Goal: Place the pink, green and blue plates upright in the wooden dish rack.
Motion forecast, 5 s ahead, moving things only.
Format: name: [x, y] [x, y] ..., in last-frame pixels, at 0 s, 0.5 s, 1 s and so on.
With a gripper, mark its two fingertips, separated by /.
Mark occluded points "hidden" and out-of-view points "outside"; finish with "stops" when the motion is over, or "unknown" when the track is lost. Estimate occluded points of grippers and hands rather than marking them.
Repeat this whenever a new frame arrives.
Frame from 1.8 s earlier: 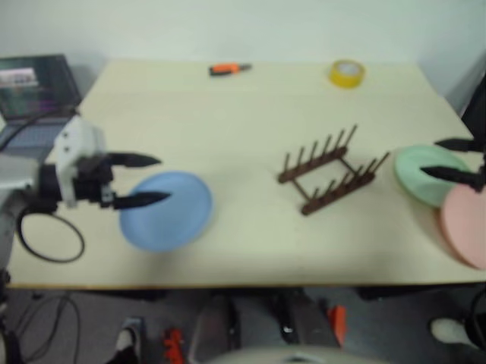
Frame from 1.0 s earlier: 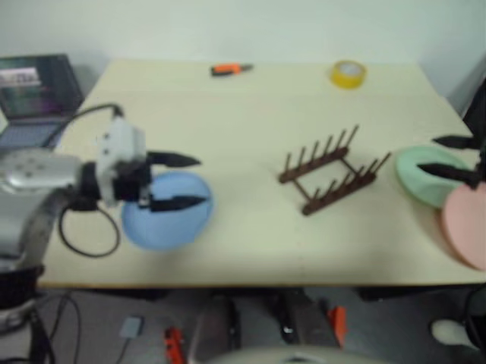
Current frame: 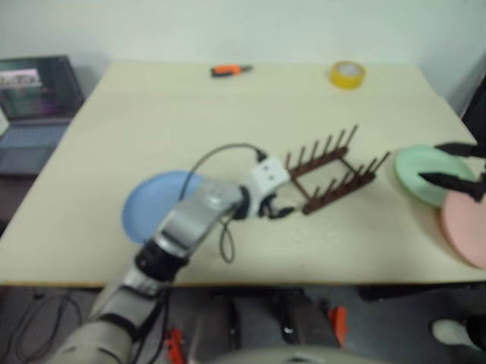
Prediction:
dark wooden dish rack: [331, 175] [333, 175] [335, 174] [333, 173] [323, 171] [331, 176] [339, 181] stops
left gripper: [289, 182]/[295, 209] [300, 189]/[306, 211] [311, 197]/[316, 213] [312, 198]/[316, 210] [297, 192]/[300, 199] [301, 197]/[304, 205] [305, 202]/[308, 210] [308, 206]/[311, 213] [306, 208]/[308, 215] [303, 211]/[306, 217] [308, 216]/[311, 222]
right gripper: [434, 146]/[418, 174] [439, 149]/[421, 176] [444, 151]/[425, 178] [448, 151]/[428, 179] [450, 149]/[428, 177] [450, 150]/[428, 178] [450, 152]/[428, 179] [450, 152]/[428, 179] [436, 174]/[421, 192] [423, 196]/[414, 205] [400, 216]/[396, 219]

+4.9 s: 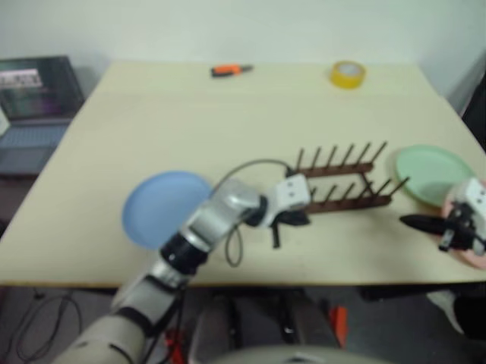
dark wooden dish rack: [342, 183] [342, 183] [341, 181] [337, 174] [333, 165] [333, 158] stops
left gripper: [308, 216]/[311, 222] [309, 215]/[312, 221] [307, 210]/[310, 215] [302, 199]/[305, 204] [298, 189]/[301, 195] [299, 182]/[302, 188] [296, 177]/[299, 182] [270, 162]/[278, 176] [257, 151]/[271, 184] [289, 164]/[300, 202] [305, 170]/[315, 207]
right gripper: [403, 217]/[399, 219] [387, 215]/[383, 217] [374, 208]/[371, 210] [366, 196]/[363, 198] [360, 188]/[357, 190] [356, 180]/[353, 183] [357, 179]/[353, 181] [361, 178]/[353, 190] [388, 165]/[369, 190] [441, 185]/[412, 203] [466, 209]/[431, 223]

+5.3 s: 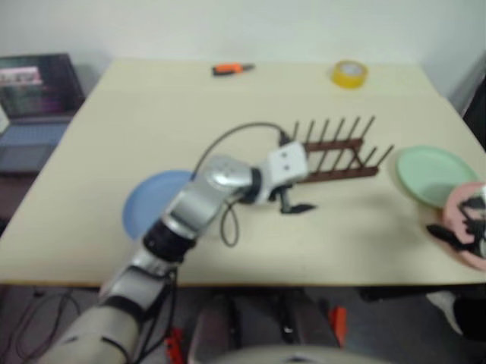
pink plate: [481, 224] [481, 221] [471, 170] [459, 106] [445, 51] [426, 67] [406, 82] [403, 93] [401, 102] [394, 110] [388, 119]
green plate: [435, 177] [458, 172] [447, 174] [440, 176] [434, 177] stops
left gripper: [306, 169]/[317, 206] [303, 168]/[314, 206] [301, 166]/[312, 204] [299, 164]/[309, 201] [298, 162]/[308, 199] [290, 161]/[301, 198] [283, 159]/[294, 197] [280, 161]/[291, 198] [278, 163]/[289, 200] [275, 165]/[286, 202] [273, 165]/[283, 202]
right gripper: [458, 206]/[426, 227] [453, 209]/[446, 233] [453, 165]/[448, 182] [454, 109]/[449, 118] [457, 58]/[453, 60] [443, 71]/[439, 73] [429, 84]/[425, 86] [426, 94]/[422, 96] [423, 101]/[418, 103] [414, 110]/[409, 113] [412, 114]/[405, 117]

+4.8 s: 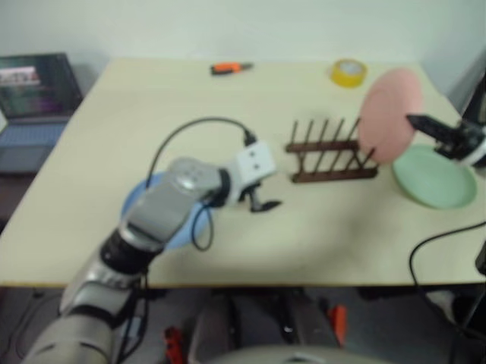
pink plate: [390, 116] [386, 124] stops
green plate: [434, 177] [434, 177] [434, 177] [434, 177] [434, 177] [434, 177] [438, 178] [451, 177] [470, 153] hidden [442, 8]
left gripper: [272, 165]/[283, 202] [274, 165]/[284, 202] [286, 160]/[296, 198] [284, 159]/[295, 196] [295, 169]/[306, 206] [302, 176]/[313, 213] [300, 176]/[311, 213] [305, 172]/[315, 209] [306, 169]/[317, 206] [303, 164]/[314, 202] [294, 161]/[306, 198]
right gripper: [409, 115]/[405, 117] [416, 113]/[406, 118] [440, 133]/[428, 140] [456, 158]/[441, 169] [448, 180]/[432, 195] [433, 195]/[421, 207] [430, 197]/[421, 203] [443, 190]/[436, 194] [463, 167]/[457, 170] outside [478, 0]/[474, 2]

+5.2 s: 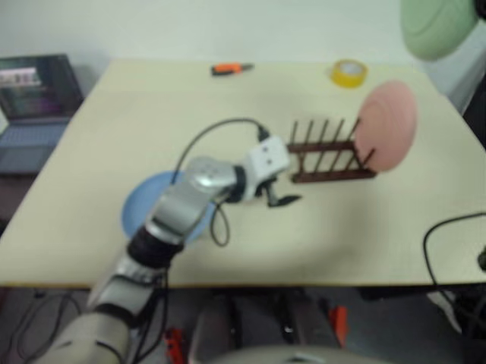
green plate: [442, 8] [390, 43] [369, 67] [362, 86] [358, 97] [354, 109] [353, 119] [352, 128] stops
left gripper: [289, 160]/[301, 197] [284, 162]/[296, 199] [282, 163]/[294, 200] [282, 163]/[294, 200] [283, 163]/[295, 200] [283, 163]/[295, 200] [283, 163]/[295, 200] [283, 163]/[295, 200] [237, 172]/[251, 196] [179, 184]/[196, 191] [134, 196]/[153, 190]
right gripper: [478, 0]/[474, 2] [411, 41]/[407, 43] [385, 70]/[381, 73] [377, 89]/[372, 91] [371, 99]/[367, 101] [369, 106]/[363, 110] [375, 104]/[367, 111] [381, 102]/[371, 113] [344, 117]/[335, 138] [292, 139]/[287, 172] [253, 158]/[249, 200]

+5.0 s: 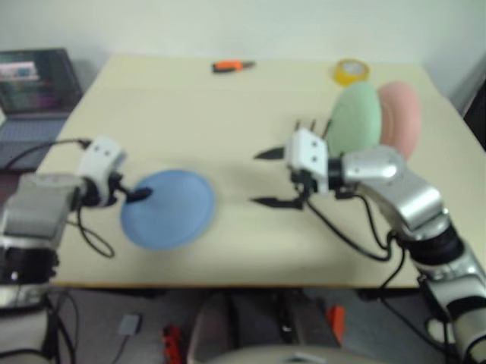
blue plate: [168, 210] [184, 180] [200, 150] [216, 129] [226, 135] [229, 134] [225, 128] [218, 105] [244, 66] [285, 45] [311, 67]
left gripper: [134, 196]/[153, 190] [146, 169]/[160, 162] [159, 141]/[167, 135] [174, 120]/[178, 114] [185, 120]/[190, 115] [188, 120]/[193, 115] [191, 110]/[201, 112] [192, 72]/[217, 100] [168, 99]/[188, 131] [181, 131]/[198, 162] [202, 144]/[215, 174]
right gripper: [253, 158]/[249, 200] [247, 157]/[243, 200] [240, 157]/[236, 200] [226, 158]/[222, 201] [222, 158]/[222, 196] [224, 173]/[224, 178] [223, 168]/[222, 173] [214, 148]/[211, 151] [236, 101]/[232, 104] [284, 53]/[280, 55] [313, 66]/[308, 68]

